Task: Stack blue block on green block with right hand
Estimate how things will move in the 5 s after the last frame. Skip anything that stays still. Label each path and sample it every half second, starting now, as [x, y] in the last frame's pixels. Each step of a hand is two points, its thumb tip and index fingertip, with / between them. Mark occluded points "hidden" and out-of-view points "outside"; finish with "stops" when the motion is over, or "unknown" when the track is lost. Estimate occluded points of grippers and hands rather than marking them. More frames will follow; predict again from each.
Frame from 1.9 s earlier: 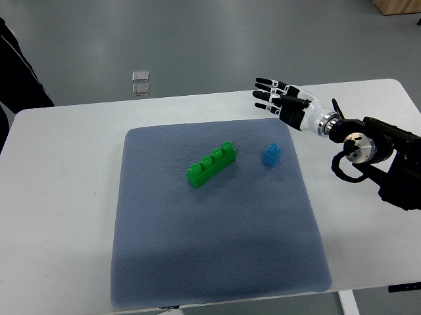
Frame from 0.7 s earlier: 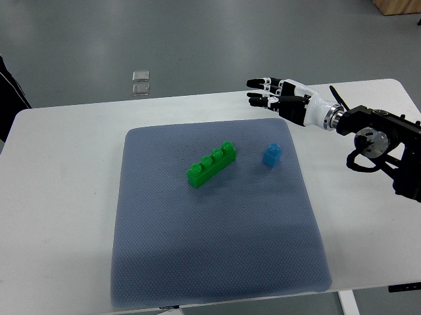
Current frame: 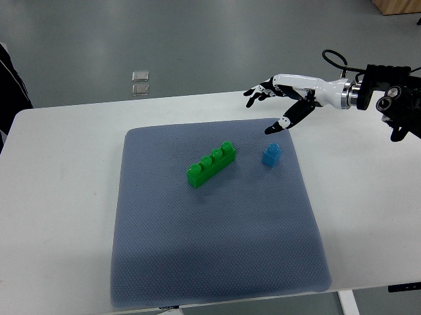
small blue block: [272, 155] [272, 155] [272, 155] [272, 155] [272, 155] [272, 155] [272, 155] [272, 155] [272, 156] [268, 155] [248, 149]
white and black robot hand: [265, 133]/[247, 107] [277, 150]/[253, 133] [280, 161]/[255, 146] [283, 164]/[258, 151] [287, 164]/[263, 152] [285, 164]/[262, 153] [282, 163]/[261, 154] [278, 161]/[261, 156] [276, 160]/[261, 157] [270, 159]/[256, 156] [251, 153]/[237, 150]

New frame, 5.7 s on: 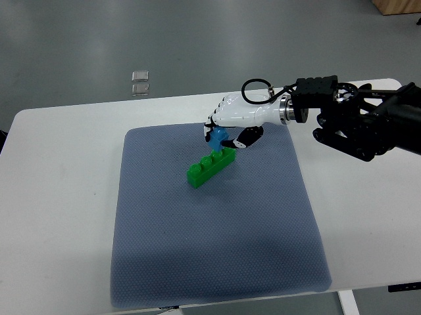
small blue block: [218, 139] [219, 148] [217, 150] [217, 151] [219, 152] [221, 152] [222, 153] [221, 152] [220, 152] stops
white and black robot hand: [222, 143]/[207, 141] [222, 152]/[208, 151] [220, 154]/[206, 153] [220, 154]/[206, 153] [222, 155]/[208, 154] [224, 155]/[210, 154] [224, 157]/[210, 155] [232, 163]/[210, 155] [229, 165]/[205, 155] [225, 165]/[200, 154] [215, 136]/[192, 115]

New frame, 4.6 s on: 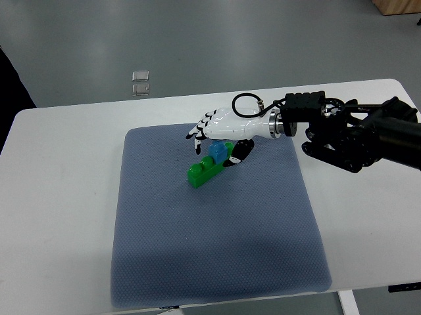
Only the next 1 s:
white and black robot hand: [224, 165]/[198, 154] [212, 125]/[190, 100] [228, 109]/[221, 83]

